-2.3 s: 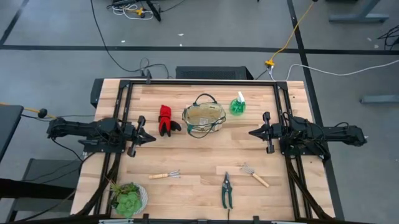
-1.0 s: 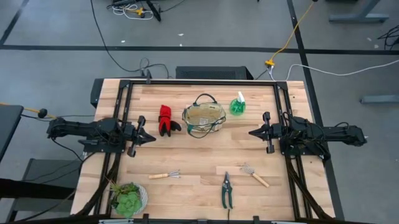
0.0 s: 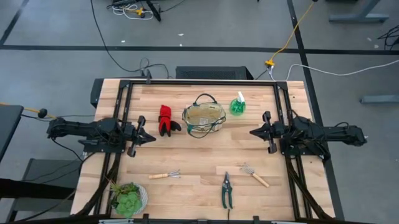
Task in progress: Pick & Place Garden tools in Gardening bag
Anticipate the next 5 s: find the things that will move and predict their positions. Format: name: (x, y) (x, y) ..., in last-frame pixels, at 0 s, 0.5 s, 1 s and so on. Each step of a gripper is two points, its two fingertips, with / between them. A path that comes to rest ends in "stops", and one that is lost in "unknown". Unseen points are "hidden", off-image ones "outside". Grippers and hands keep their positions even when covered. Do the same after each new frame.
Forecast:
robot's right gripper: (250, 132)/(250, 132) (255, 128)/(255, 128) (270, 119)/(270, 119) (292, 106)/(292, 106) (318, 96)/(318, 96) (314, 92)/(314, 91) (298, 88)/(298, 87) (285, 95)/(285, 95) (285, 101)/(285, 101) stops

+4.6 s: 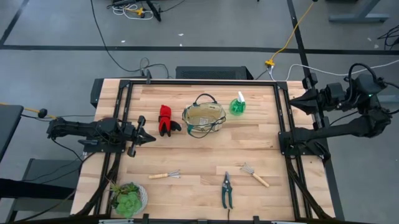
robot's right gripper: (286, 103)/(286, 103) (284, 105)/(284, 105) (288, 121)/(288, 121) (291, 131)/(291, 131) (289, 134)/(289, 134) (272, 138)/(271, 136) (254, 144)/(253, 139) (251, 159)/(250, 151) (253, 166)/(253, 157) (262, 175)/(262, 167) (261, 178)/(260, 170)

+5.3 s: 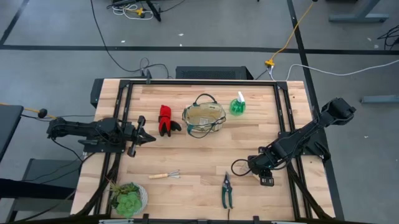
robot's right gripper: (261, 177)/(260, 169) (261, 177)/(259, 170) (258, 180)/(255, 172) (257, 181)/(254, 173) (256, 181)/(254, 173) (255, 182)/(253, 174) (254, 183)/(251, 175) (253, 183)/(251, 175) (254, 178)/(254, 170) (253, 173)/(254, 166) (252, 172)/(254, 165)

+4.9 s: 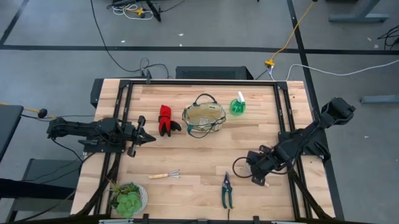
robot's right gripper: (252, 172)/(254, 165) (252, 173)/(254, 165) (252, 175)/(254, 168) (252, 177)/(254, 169) (254, 175)/(256, 167) (255, 175)/(257, 167) (255, 175)/(256, 168) (255, 174)/(256, 172) (254, 176)/(255, 173) (246, 174)/(246, 171) (238, 169)/(238, 166)

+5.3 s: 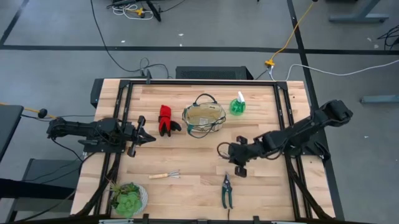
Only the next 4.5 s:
small hand rake with wooden handle: (234, 159) (229, 151) (230, 139) (233, 126) (239, 117) (244, 109) (248, 102) (250, 97) (255, 88) (252, 85)
robot's right gripper: (229, 162)/(229, 159) (226, 154)/(226, 152) (227, 142)/(227, 140) (231, 129)/(231, 127) (236, 122)/(236, 119) (243, 113)/(243, 111) (244, 104)/(245, 102) (246, 100)/(246, 98) (251, 90)/(252, 88) (248, 87)/(249, 84)

